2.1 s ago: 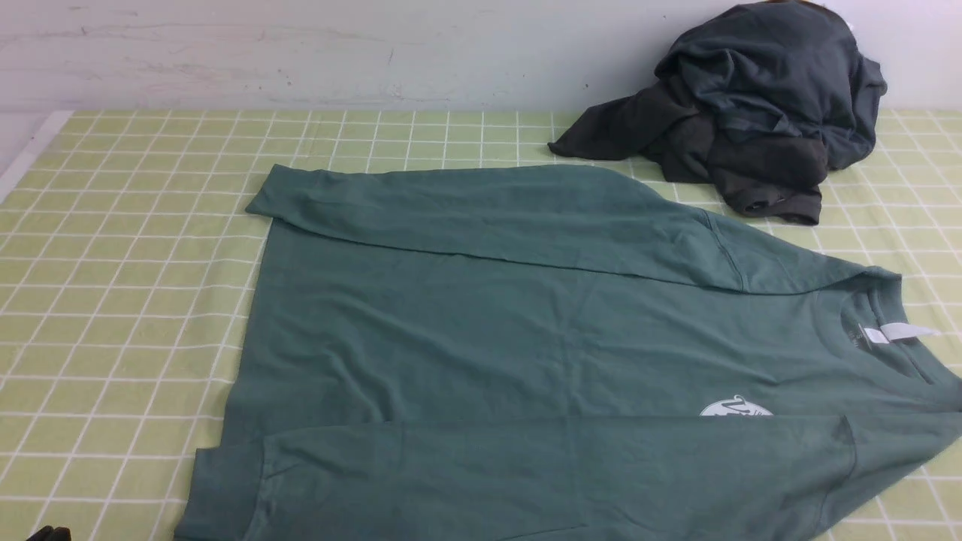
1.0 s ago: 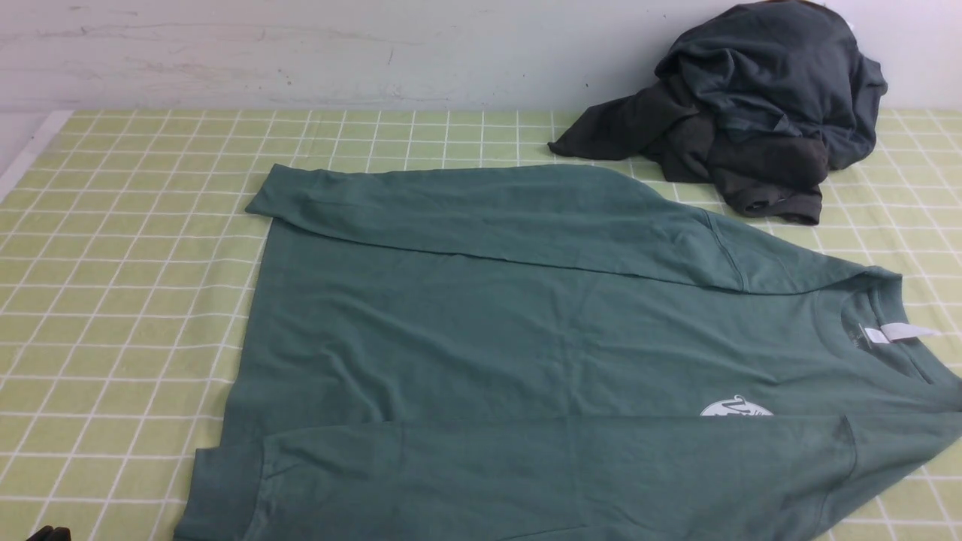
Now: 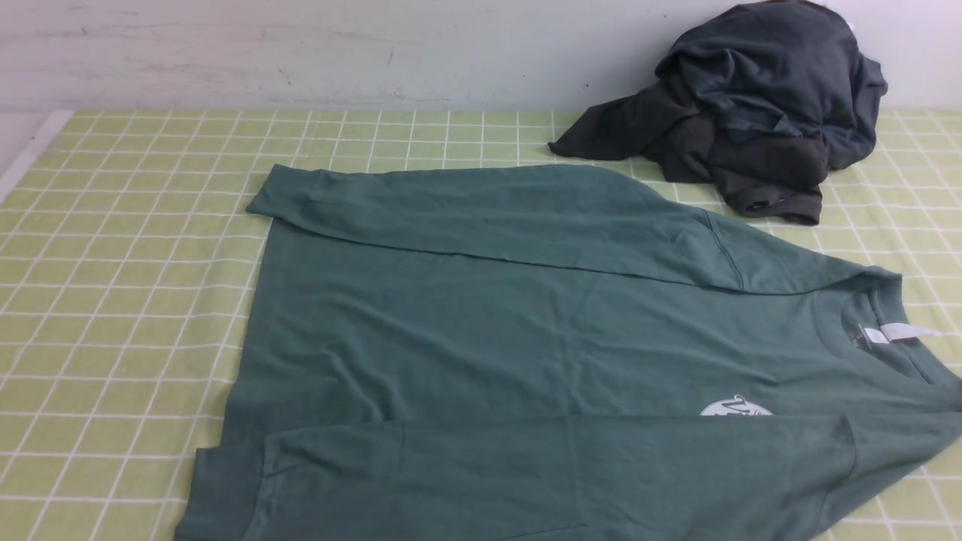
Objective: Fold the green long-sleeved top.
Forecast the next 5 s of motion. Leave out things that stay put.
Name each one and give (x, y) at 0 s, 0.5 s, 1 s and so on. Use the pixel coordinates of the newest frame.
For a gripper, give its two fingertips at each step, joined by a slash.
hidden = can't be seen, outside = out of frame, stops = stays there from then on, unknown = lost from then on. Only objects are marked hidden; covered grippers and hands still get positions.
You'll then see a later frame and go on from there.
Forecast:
robot's left gripper: outside (85, 356)/(85, 356) (177, 440)/(209, 440) (209, 449)/(215, 449) (283, 201)/(283, 201) (284, 201)/(289, 202) (243, 183)/(277, 182) (271, 185)/(274, 185) (227, 264)/(230, 264) (205, 415)/(250, 434) outside
robot's right gripper: outside outside (776, 403)/(776, 403) (762, 410)/(762, 410) (774, 409)/(774, 409) (778, 409)/(778, 409) (776, 400)/(776, 400) (778, 393)/(778, 393) (792, 393)/(792, 393) (778, 422)/(778, 422) (763, 440)/(763, 440)

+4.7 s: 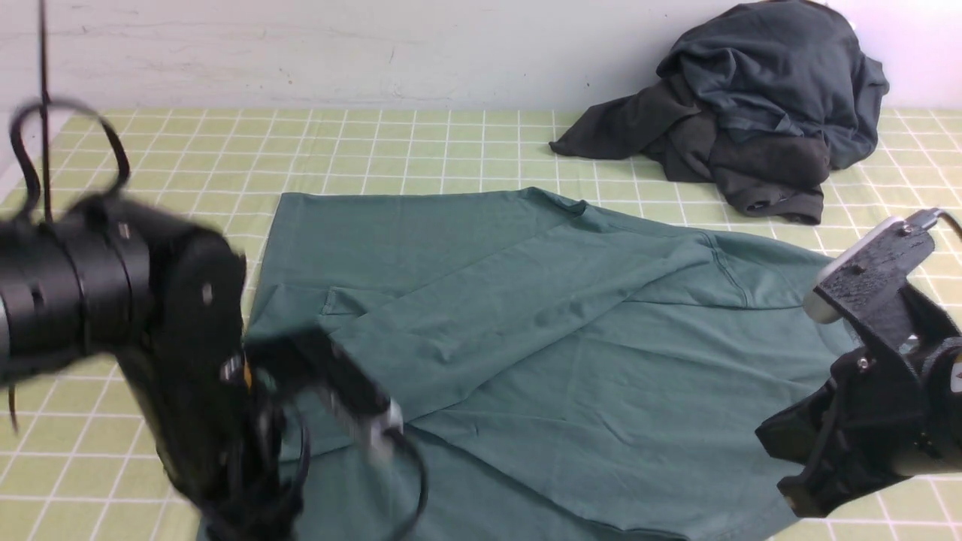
green long-sleeved top: (555, 377) (555, 377) (555, 377) (555, 377) (555, 377) (555, 377) (547, 317) (554, 296) (561, 275) stops
robot's left gripper: (227, 497)/outside outside outside outside outside outside (240, 357)/(240, 358) (281, 139)/(281, 139) (253, 165)/(301, 173) (392, 248)/(398, 250) (384, 236)/(384, 236)
robot's right gripper: (772, 438)/(772, 438) (761, 442)/(761, 442) (777, 339)/(777, 338) (861, 514)/(845, 475) (831, 497)/(823, 480) (827, 495)/(826, 493) (846, 353)/(846, 352) (778, 187)/(779, 186) (753, 200)/(776, 185) (597, 239)/(597, 239) (764, 93)/(765, 93)

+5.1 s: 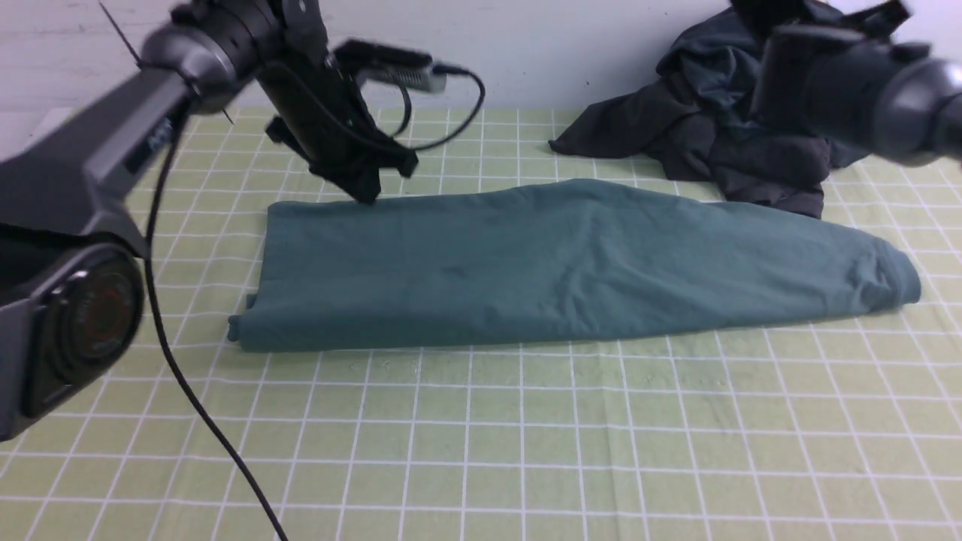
green long-sleeved top: (564, 267) (564, 267) (564, 267) (564, 267) (564, 267) (575, 268) (643, 274) (598, 258) (564, 280) (558, 284) (558, 284)
robot's left gripper: (375, 201)/(375, 201) (272, 97)/(272, 97) (157, 199)/(157, 199) (114, 303)/(114, 303) (117, 299)/(117, 299) (117, 298)/(117, 298) (97, 286)/(97, 286) stops
robot's right gripper: (817, 56)/(818, 55) (661, 222)/(662, 221) (835, 255)/(858, 254) (844, 290)/(893, 305) (863, 252)/(909, 262) (857, 303)/(886, 309) outside (528, 115)/(530, 115) (412, 204)/(446, 192) (382, 305)/(383, 304) (476, 164)/(476, 164)

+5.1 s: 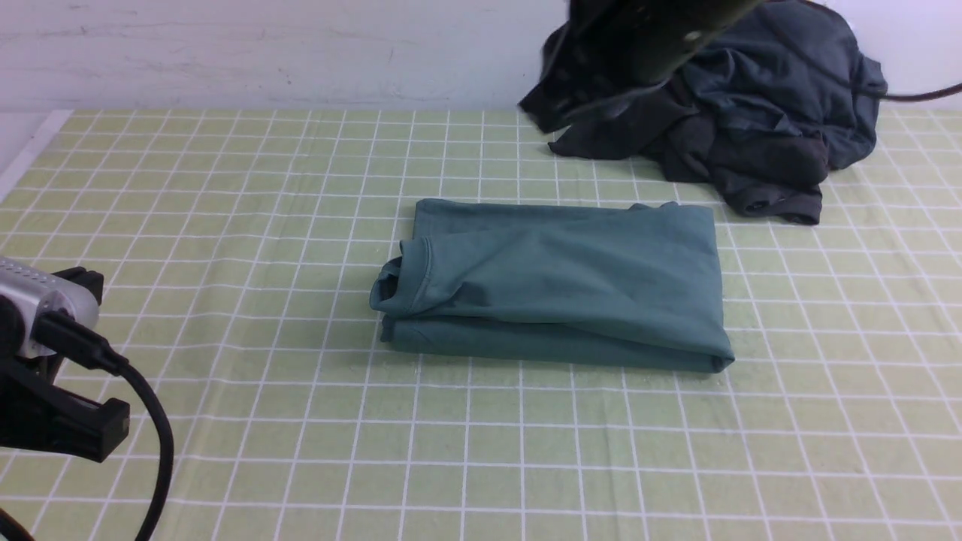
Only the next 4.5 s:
robot's left gripper: (95, 287)/(95, 287) (95, 287)/(95, 287) (95, 287)/(95, 287) (95, 287)/(95, 287) (95, 288)/(95, 288) (96, 294)/(96, 294) (43, 328)/(43, 328) (22, 486)/(22, 486) outside outside
robot's right gripper: (550, 113)/(551, 112) (791, 315)/(792, 314) (808, 498)/(808, 498) (901, 491)/(902, 490) outside stops

